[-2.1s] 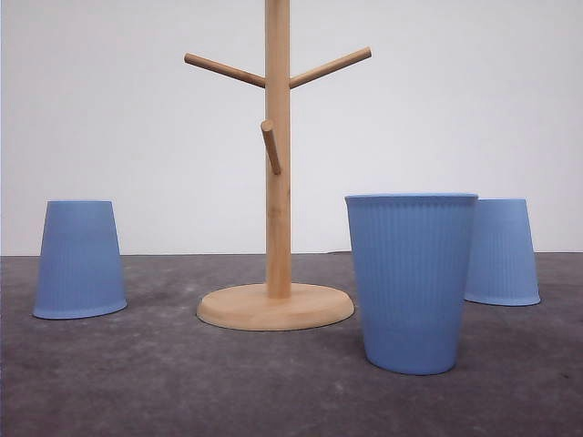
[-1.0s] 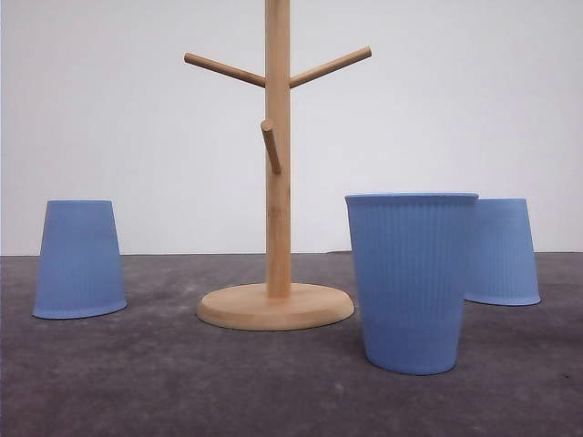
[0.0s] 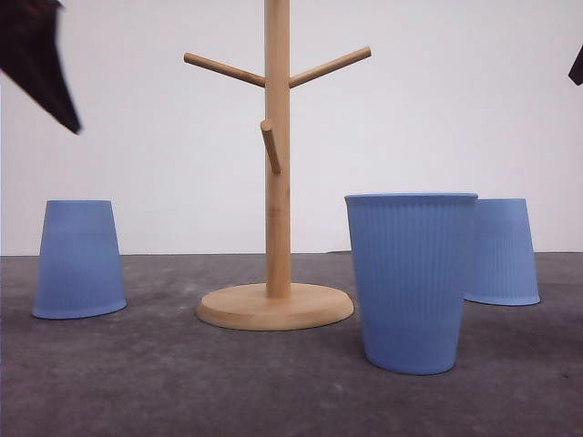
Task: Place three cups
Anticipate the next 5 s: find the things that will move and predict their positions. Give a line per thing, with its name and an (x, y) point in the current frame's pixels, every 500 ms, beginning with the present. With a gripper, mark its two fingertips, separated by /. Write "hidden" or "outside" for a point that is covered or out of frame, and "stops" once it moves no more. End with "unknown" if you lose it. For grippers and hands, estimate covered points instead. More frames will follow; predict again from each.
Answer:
blue ribbed cup: (80, 260) (85, 254) (90, 246) (90, 221) (62, 76) (121, 42) (193, 86) (201, 95) stops
left gripper: (79, 133)/(0, 159) (94, 160)/(20, 182) (110, 188)/(41, 206) (117, 191)/(53, 208) (77, 37)/(15, 79) (114, 0)/(87, 56) (190, 42)/(163, 107) (199, 39)/(163, 118) (170, 47)/(116, 130) (103, 101)/(38, 170) (96, 111)/(28, 174)
right gripper: (572, 80)/(581, 111) (570, 77)/(581, 109) (567, 74)/(581, 106) (565, 72)/(581, 104) (566, 72)/(581, 104) (552, 51)/(581, 86) (549, 47)/(581, 82) (549, 46)/(581, 82) (550, 46)/(581, 82) (547, 60)/(580, 95) (512, 137)/(556, 165)

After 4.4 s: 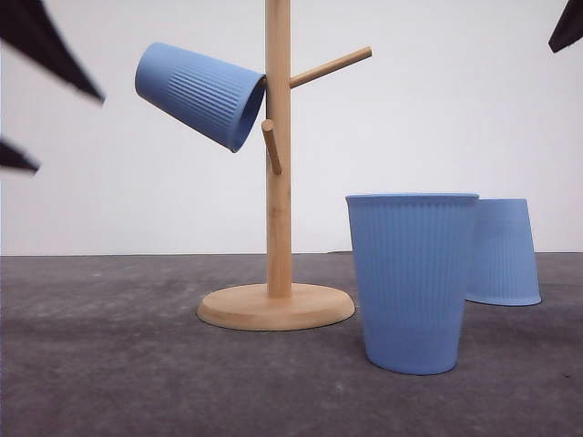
blue ribbed cup: (499, 252) (499, 252) (499, 252) (501, 251) (485, 146) (450, 30) (391, 38) (360, 63) (355, 83) stops
left gripper: (104, 100)/(39, 169) (97, 110)/(30, 173) (90, 120)/(20, 178) (91, 112)/(23, 168) (92, 109)/(25, 165) (94, 103)/(28, 159) (96, 97)/(31, 152) (97, 96)/(32, 151) (95, 90)/(31, 146) (94, 84)/(30, 142) (94, 82)/(30, 140)
right gripper: (552, 49)/(581, 86) (516, 127)/(559, 156) (481, 205)/(536, 226) (474, 223)/(527, 235) (460, 110)/(521, 137) (443, 16)/(490, 28) (388, 0)/(423, 48) (353, 15)/(392, 76) (348, 34)/(397, 96) (358, 24)/(404, 94) (388, 71)/(440, 143)

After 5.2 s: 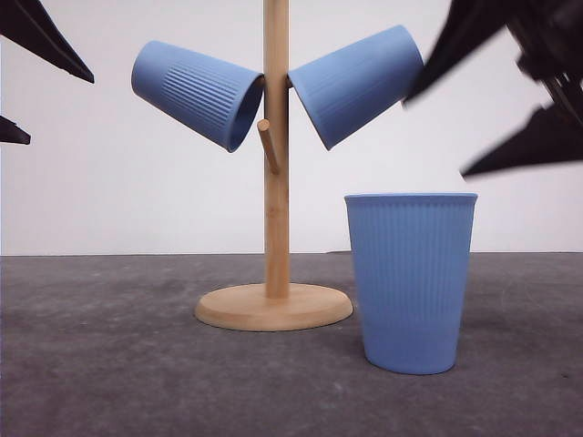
blue ribbed cup: (411, 280) (392, 226) (374, 172) (330, 120) (270, 70) (211, 20) (187, 19) (188, 51) (188, 83) (223, 113) (261, 145)
left gripper: (94, 82)/(30, 140) (103, 68)/(44, 153) (112, 53)/(58, 166) (147, 38)/(108, 149) (200, 22)/(183, 112) (252, 6)/(257, 76) (270, 8)/(272, 81) (263, 21)/(247, 114) (257, 35)/(222, 146) (276, 70)/(251, 169) (302, 105)/(286, 190)
right gripper: (404, 102)/(461, 174) (402, 107)/(446, 183) (401, 112)/(432, 193) (379, 92)/(397, 165) (343, 56)/(349, 112) (306, 19)/(300, 59) (327, 24)/(321, 61) (385, 58)/(387, 99) (444, 91)/(454, 138) (456, 103)/(469, 150) (457, 103)/(470, 151)

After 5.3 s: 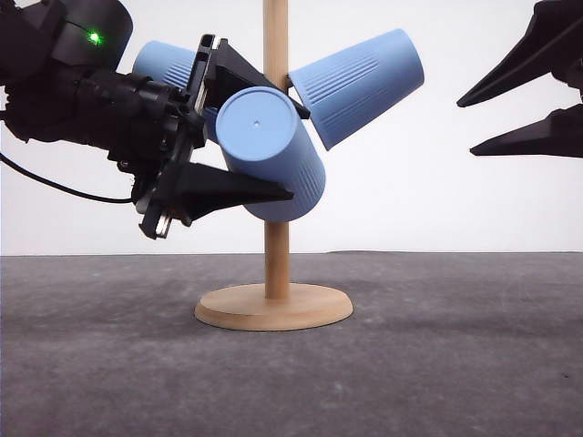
blue ribbed cup: (271, 154) (267, 165) (255, 165) (261, 170) stops
left gripper: (310, 115)/(293, 196) (307, 102)/(282, 207) (289, 102)/(242, 221) (191, 67)/(117, 190) (48, 92)/(0, 169) (4, 115)/(0, 172) (1, 109)/(0, 168) outside outside outside outside
right gripper: (457, 104)/(470, 151) (457, 104)/(470, 151) (458, 105)/(472, 152) (475, 131)/(492, 171) (542, 233)/(574, 247) (560, 232)/(581, 244) (552, 225)/(581, 237) (550, 223)/(581, 236) (549, 216)/(581, 229) (563, 204)/(581, 218) outside

